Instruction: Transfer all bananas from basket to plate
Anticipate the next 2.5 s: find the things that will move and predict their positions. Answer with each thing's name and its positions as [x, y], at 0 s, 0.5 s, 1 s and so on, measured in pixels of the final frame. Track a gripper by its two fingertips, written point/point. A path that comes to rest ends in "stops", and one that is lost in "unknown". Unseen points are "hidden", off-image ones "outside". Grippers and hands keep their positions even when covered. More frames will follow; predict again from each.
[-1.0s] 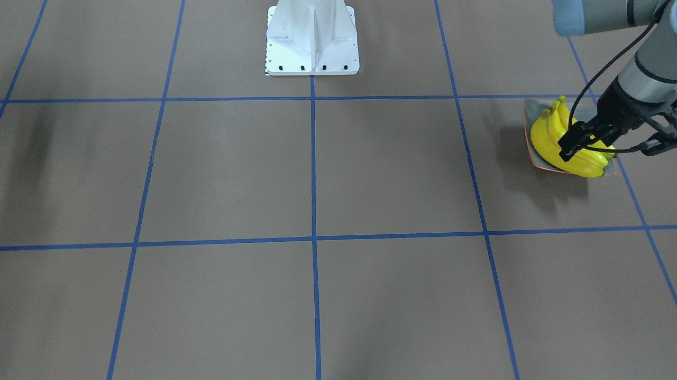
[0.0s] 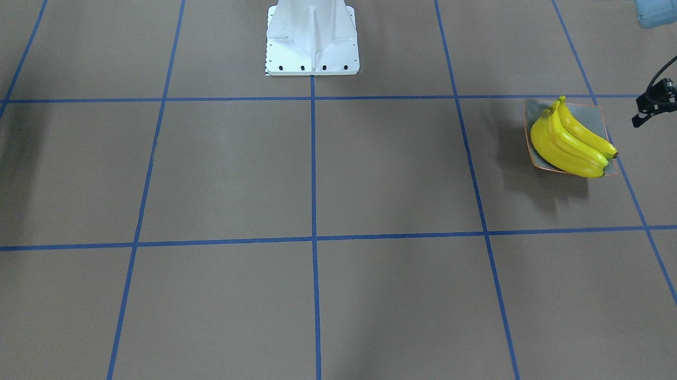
robot's left gripper: outside/[635, 125] outside/[651, 126] outside/[659, 135] outside/[671, 141] stops

